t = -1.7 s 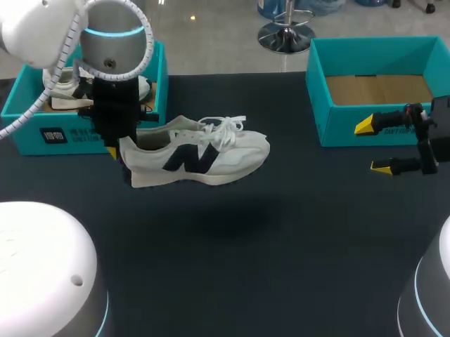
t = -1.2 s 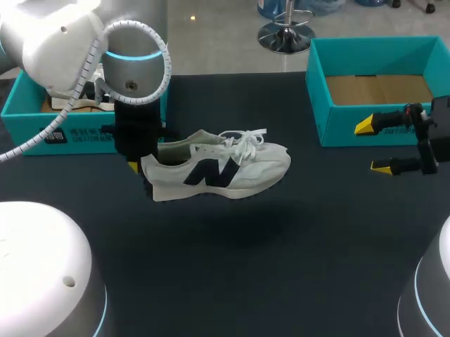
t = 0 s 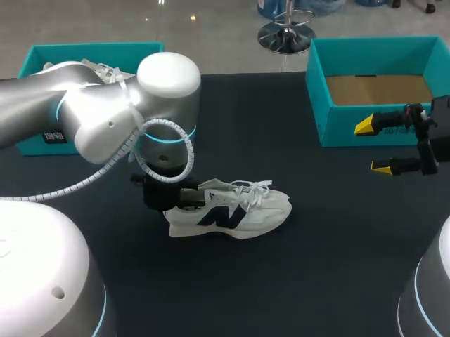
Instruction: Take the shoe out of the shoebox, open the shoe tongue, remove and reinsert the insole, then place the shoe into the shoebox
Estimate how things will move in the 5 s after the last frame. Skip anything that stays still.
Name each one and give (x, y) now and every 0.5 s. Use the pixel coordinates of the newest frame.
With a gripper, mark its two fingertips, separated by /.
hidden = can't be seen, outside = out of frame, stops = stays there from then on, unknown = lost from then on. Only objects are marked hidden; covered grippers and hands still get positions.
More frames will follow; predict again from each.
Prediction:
robot's left gripper: (166, 209)/(159, 208) (178, 197)/(142, 203) (166, 183)/(128, 197) (150, 171)/(118, 194) (144, 179)/(121, 210) (136, 177)/(126, 211) (143, 189)/(145, 220) (147, 197)/(149, 227) (143, 190)/(144, 220) (141, 189)/(139, 218) (144, 193)/(142, 221)

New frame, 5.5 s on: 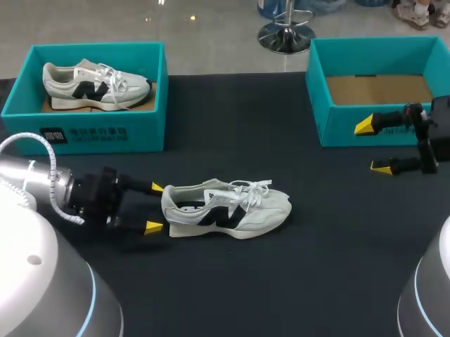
robot's left gripper: (164, 197)/(161, 226) (179, 197)/(177, 226) (185, 201)/(183, 226) stops
robot's right gripper: (355, 133)/(370, 164) (355, 133)/(370, 164) (355, 133)/(370, 164) (355, 133)/(370, 164) (340, 128)/(363, 153) (282, 134)/(315, 152) (258, 141)/(295, 156) (242, 155)/(282, 164) (210, 173)/(250, 182) (201, 180)/(239, 188) (205, 186)/(243, 190)

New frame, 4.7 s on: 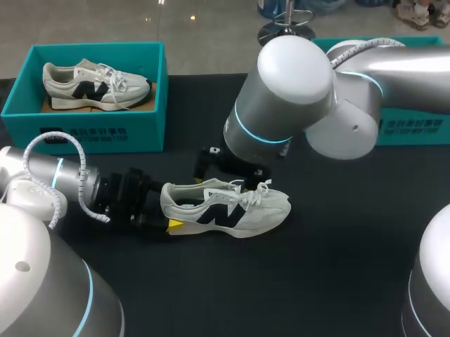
robot's right gripper: (200, 181)/(238, 189) (206, 187)/(245, 187) (202, 187)/(241, 183) (198, 197)/(236, 191) (205, 203)/(239, 193) (217, 195)/(246, 186) (230, 188)/(235, 187) (247, 184)/(248, 184) (248, 185)/(250, 185) (257, 182)/(258, 182) (268, 190)/(269, 190)

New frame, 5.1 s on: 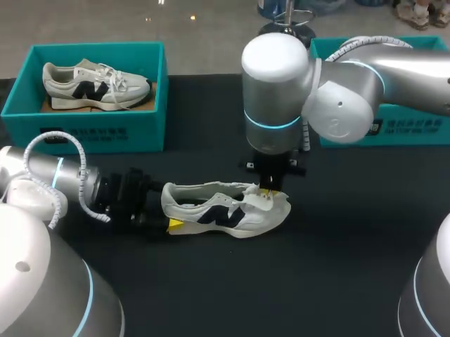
robot's right gripper: (269, 194)/(270, 194) (270, 200)/(283, 202) (256, 163)/(293, 170) (232, 164)/(271, 158) (234, 168)/(269, 155) (235, 168)/(270, 155) (233, 161)/(267, 146) (226, 163)/(247, 136) (233, 165)/(240, 137) (221, 151)/(223, 146) (222, 159)/(222, 159)

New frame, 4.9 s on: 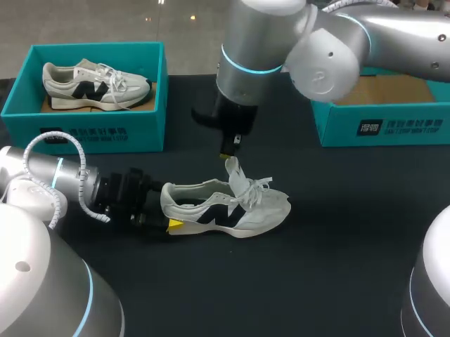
black insole: (226, 212) (226, 212) (226, 212) (226, 212) (226, 212) (226, 212) (226, 211) (226, 211) (224, 208) (221, 202) (214, 192)
robot's right gripper: (225, 157)/(225, 157) (201, 175)/(201, 175) (201, 180)/(201, 180) (203, 196)/(203, 196) (211, 196)/(211, 196) (217, 207)/(217, 207) (216, 207)/(217, 197) (214, 214)/(215, 205) (214, 210)/(214, 209) (219, 197)/(219, 197) (211, 182)/(211, 181)

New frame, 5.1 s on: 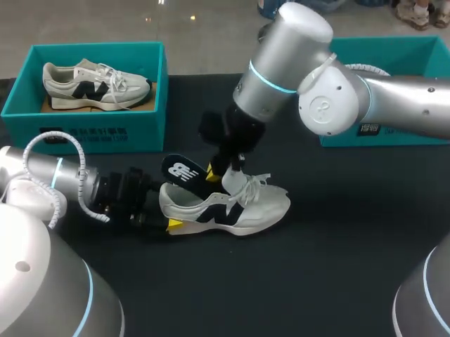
black insole: (212, 190) (206, 186) (198, 182) (197, 181) (195, 180) (195, 180) (193, 177) (185, 154) (184, 142) (184, 130) (188, 117)
robot's right gripper: (209, 180)/(209, 179) (201, 175)/(201, 175) (191, 173)/(191, 172) (192, 173)/(192, 173) (188, 170)/(187, 168) (189, 178)/(188, 173) (187, 171)/(187, 171) (180, 143)/(180, 143) (181, 137)/(181, 136) (181, 125)/(181, 124) (190, 107)/(190, 106)

